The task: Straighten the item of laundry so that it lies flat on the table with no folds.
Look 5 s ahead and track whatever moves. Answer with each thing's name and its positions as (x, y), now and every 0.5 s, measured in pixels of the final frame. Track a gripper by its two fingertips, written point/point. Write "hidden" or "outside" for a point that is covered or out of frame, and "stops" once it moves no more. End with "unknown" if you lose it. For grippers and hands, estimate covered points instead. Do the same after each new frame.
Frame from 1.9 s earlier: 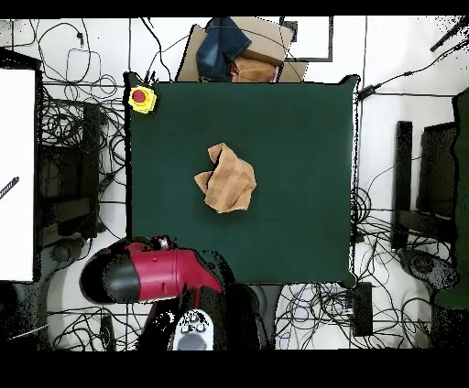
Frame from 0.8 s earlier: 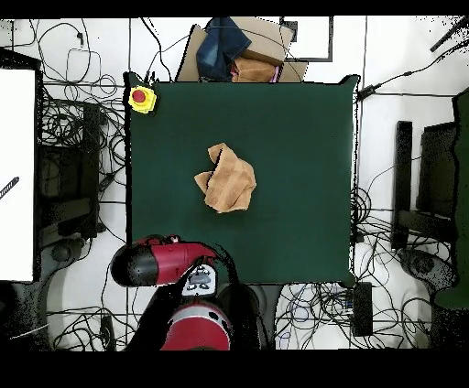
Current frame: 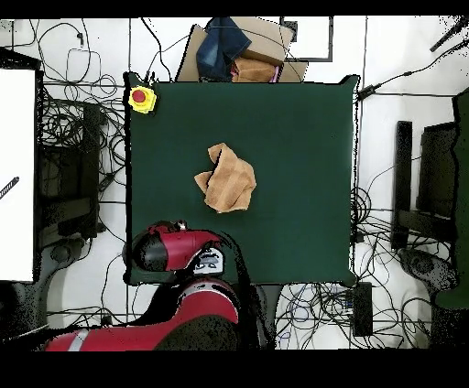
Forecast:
gripper: (169, 226)/(182, 222) (156, 211)/(168, 207) (179, 197)/(190, 193) (202, 186)/(212, 183) (217, 180)/(227, 178) (221, 177)/(232, 176) (211, 171)/(221, 169) (202, 163)/(213, 161) (197, 154)/(207, 152) (204, 159)/(213, 156) (207, 160)/(216, 158)

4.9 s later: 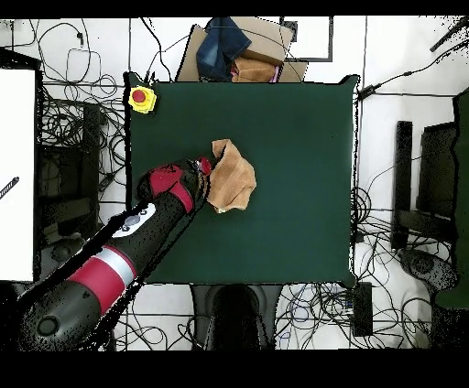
gripper: (208, 162)/(217, 159) (206, 151)/(216, 148) (205, 144)/(216, 141) (213, 154)/(223, 152) (216, 162)/(225, 159) (221, 163)/(230, 160) (222, 161)/(231, 158) (218, 163)/(227, 160) (209, 154)/(218, 151) (204, 148)/(213, 146) (210, 154)/(218, 152)

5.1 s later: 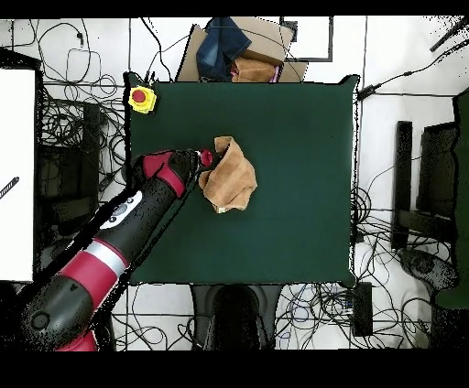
gripper: (212, 155)/(221, 153) (210, 150)/(219, 148) (210, 148)/(219, 147) (212, 149)/(221, 148) (217, 152)/(225, 150) (222, 152)/(231, 150) (226, 156)/(235, 154) (229, 163)/(237, 161) (229, 162)/(236, 159) (228, 162)/(236, 159) (220, 171)/(229, 169)

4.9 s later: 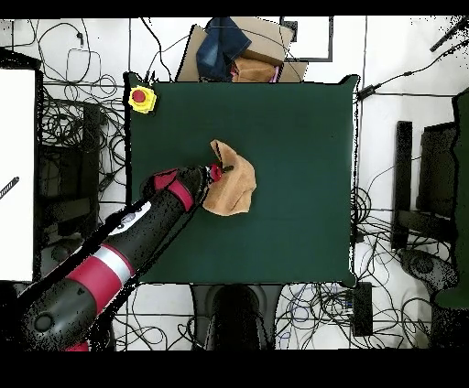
tan towel: (229, 181) (229, 184) (230, 186) (231, 189) (232, 192) stops
gripper: (221, 170)/(230, 167) (219, 178)/(228, 175) (221, 180)/(229, 177) (226, 184)/(226, 184) (225, 185)/(225, 185) (218, 200)/(218, 200) (212, 206)/(212, 206) (209, 211)/(209, 211) (207, 219)/(207, 219) (206, 221)/(215, 219) (214, 217)/(224, 215)

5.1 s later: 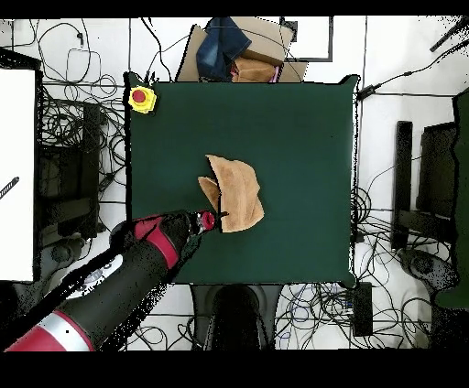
tan towel: (234, 194) (234, 194) (234, 194) (235, 194) (235, 192) (235, 190) (234, 190) (232, 190) (219, 195) (204, 203) (191, 206)
gripper: (215, 216)/(225, 213) (217, 212)/(226, 209) (218, 214)/(227, 211) (222, 215)/(230, 212) (223, 213)/(231, 210) (226, 210)/(232, 208) (227, 208)/(227, 208) (223, 208)/(223, 208) (204, 208)/(204, 208) (184, 211)/(184, 211) (165, 216)/(165, 216)

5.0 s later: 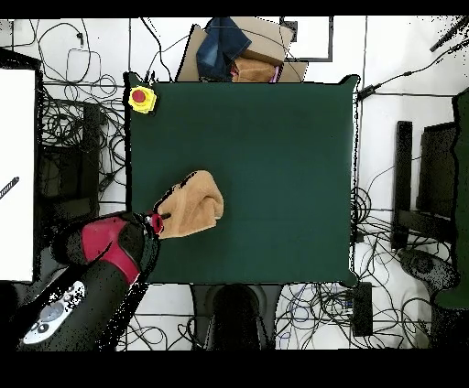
tan towel: (191, 206) (190, 220) (193, 219) (234, 204) (278, 191) (284, 183) (263, 178) (238, 177) (230, 180) (232, 187) (233, 193)
gripper: (165, 216)/(165, 216) (174, 232)/(174, 232) (186, 246)/(186, 246) (238, 227)/(238, 227) (299, 210)/(299, 210) (282, 199)/(282, 199) (230, 190)/(230, 190) (202, 193)/(202, 193) (199, 206)/(199, 206) (218, 220)/(218, 220) (226, 230)/(226, 230)

